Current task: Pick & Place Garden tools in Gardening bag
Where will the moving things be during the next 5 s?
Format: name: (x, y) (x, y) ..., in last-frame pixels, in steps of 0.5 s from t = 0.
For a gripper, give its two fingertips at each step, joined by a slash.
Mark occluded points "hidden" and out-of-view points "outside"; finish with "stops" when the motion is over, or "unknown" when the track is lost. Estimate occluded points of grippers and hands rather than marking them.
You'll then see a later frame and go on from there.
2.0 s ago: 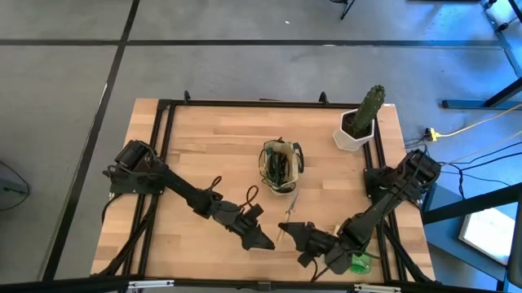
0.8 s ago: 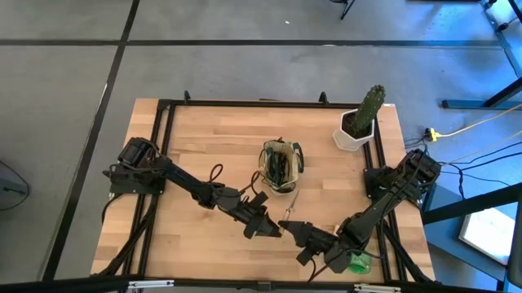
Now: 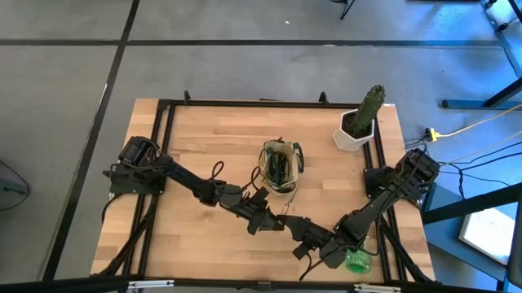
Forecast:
small trowel with wooden handle: (286, 210) (287, 209) (287, 206) (286, 202) (284, 193) (287, 175) (291, 157) (293, 151) stops
robot's left gripper: (284, 226)/(283, 229) (283, 228)/(283, 230) (282, 233)/(281, 234) (282, 229)/(282, 231) (286, 211)/(285, 215) (287, 191)/(287, 195) (291, 163)/(291, 166) (297, 157)/(298, 160) stops
robot's right gripper: (278, 216)/(277, 216) (279, 215)/(278, 215) (278, 221)/(278, 218) (290, 230)/(292, 226) (295, 233)/(301, 218) (294, 200)/(296, 183) (316, 180)/(316, 164) (313, 157)/(312, 144) (310, 154)/(310, 141) (302, 154)/(301, 142) (297, 154)/(296, 142)

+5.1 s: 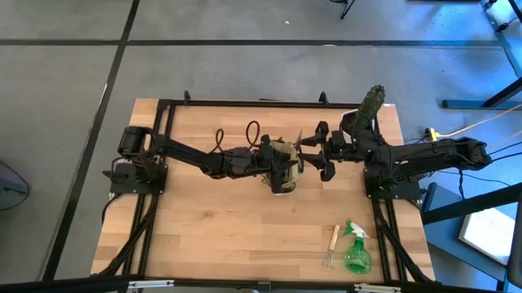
small trowel with wooden handle: (296, 150) (296, 151) (296, 151) (296, 151) (296, 151) (296, 151) (285, 143) (290, 146) (291, 148) stops
robot's left gripper: (296, 158)/(297, 161) (296, 159)/(297, 162) (296, 158)/(297, 162) (296, 159)/(297, 162) (296, 159)/(297, 163) (296, 158)/(297, 162) (285, 146)/(287, 149) (275, 143)/(278, 145) (291, 143)/(293, 145) (282, 144)/(285, 146) (277, 141)/(280, 142)
robot's right gripper: (297, 154)/(296, 142) (297, 154)/(296, 142) (297, 154)/(296, 142) (297, 154)/(296, 142) (298, 154)/(296, 142) (298, 154)/(296, 142) (296, 144)/(298, 133) (297, 141)/(299, 131) (297, 141)/(300, 131) (297, 141)/(302, 131) (299, 153)/(301, 141)

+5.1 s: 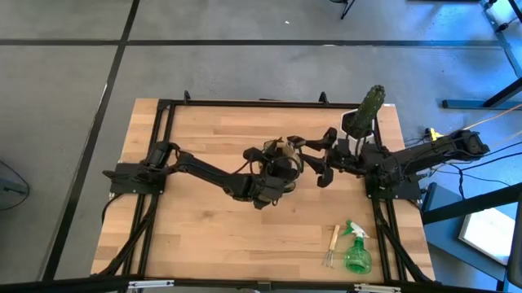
small trowel with wooden handle: (290, 150) (291, 151) (291, 153) (291, 154) (291, 155) (291, 155) (291, 155) (291, 156) (298, 159) (310, 165) (322, 170)
robot's left gripper: (277, 141)/(280, 142) (279, 144)/(282, 145) (278, 142)/(281, 144) (281, 144)/(284, 146) (281, 145)/(283, 147) (280, 147)/(283, 149) (279, 147)/(282, 149) (280, 148)/(282, 150) (275, 155)/(282, 160) (274, 165)/(280, 170) (270, 173)/(276, 178)
robot's right gripper: (299, 154)/(301, 142) (303, 151)/(306, 139) (302, 157)/(305, 145) (289, 159)/(296, 145) (285, 160)/(293, 145) (285, 161)/(292, 148) (288, 155)/(294, 146) (294, 149)/(294, 148) (300, 148)/(300, 148) (325, 151)/(325, 151) (327, 162)/(327, 162)

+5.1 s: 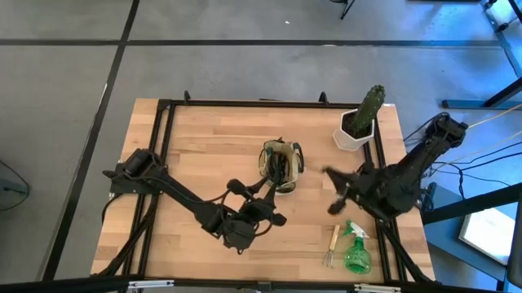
small trowel with wooden handle: (325, 171) (314, 185) (312, 161) (305, 155) (299, 157) (296, 158) (298, 157) (298, 158) (297, 158) (299, 158) (303, 158)
robot's left gripper: (270, 175)/(276, 181) (269, 177)/(276, 183) (269, 180)/(275, 186) (269, 177)/(275, 183) (270, 174)/(276, 179) (273, 170)/(279, 175) (278, 164)/(283, 170) (278, 164)/(283, 170) (283, 161)/(287, 168) (284, 151)/(288, 155) (290, 159)/(294, 164)
robot's right gripper: (327, 168)/(327, 168) (310, 192)/(310, 192) (320, 149)/(320, 149) (301, 152)/(301, 152) (296, 155)/(296, 155) (297, 157)/(297, 157) (299, 155)/(299, 155) (299, 156)/(299, 156) (299, 157)/(299, 157) (304, 153)/(304, 153) (305, 155)/(305, 155)

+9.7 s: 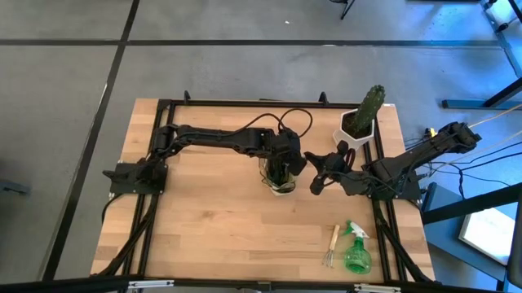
robot's left gripper: (291, 153)/(296, 156) (292, 157)/(296, 161) (290, 156)/(290, 156) (289, 160)/(289, 160) (289, 160)/(289, 160) (288, 160)/(288, 160) (289, 160)/(289, 160) (290, 160)/(290, 160) (290, 159)/(290, 159) (288, 161)/(288, 161) (284, 164)/(284, 164)
robot's right gripper: (307, 155)/(307, 155) (307, 155)/(307, 155) (307, 156)/(307, 156) (303, 160)/(303, 160) (298, 162)/(298, 162) (296, 167)/(296, 167) (300, 167)/(300, 167) (302, 168)/(302, 168) (306, 166)/(306, 166) (298, 168)/(298, 168) (292, 179)/(292, 179)

